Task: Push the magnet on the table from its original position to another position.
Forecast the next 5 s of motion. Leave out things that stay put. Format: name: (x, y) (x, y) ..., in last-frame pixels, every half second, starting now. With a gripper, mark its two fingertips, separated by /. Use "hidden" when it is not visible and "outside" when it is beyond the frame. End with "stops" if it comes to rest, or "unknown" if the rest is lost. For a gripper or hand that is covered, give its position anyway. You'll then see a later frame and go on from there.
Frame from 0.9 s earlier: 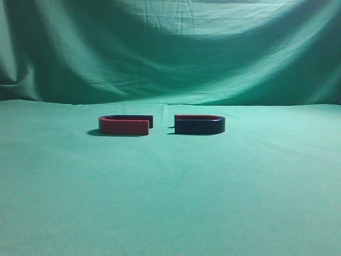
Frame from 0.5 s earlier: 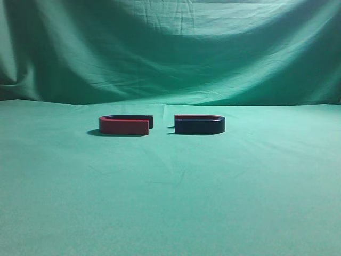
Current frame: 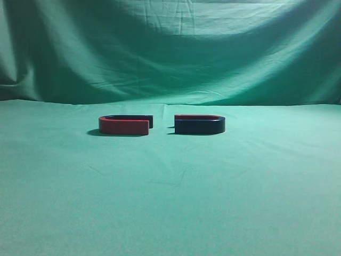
red and blue horseshoe magnet: (200, 124) (200, 124) (200, 124) (200, 124) (200, 124) (200, 124) (193, 124) (185, 125) (177, 125) stops
robot's right gripper: outside outside outside outside (292, 63)/(292, 63) (253, 103)/(253, 103) (236, 119)/(236, 119) (226, 131)/(226, 131) (213, 129)/(213, 129) (215, 0)/(215, 0) outside

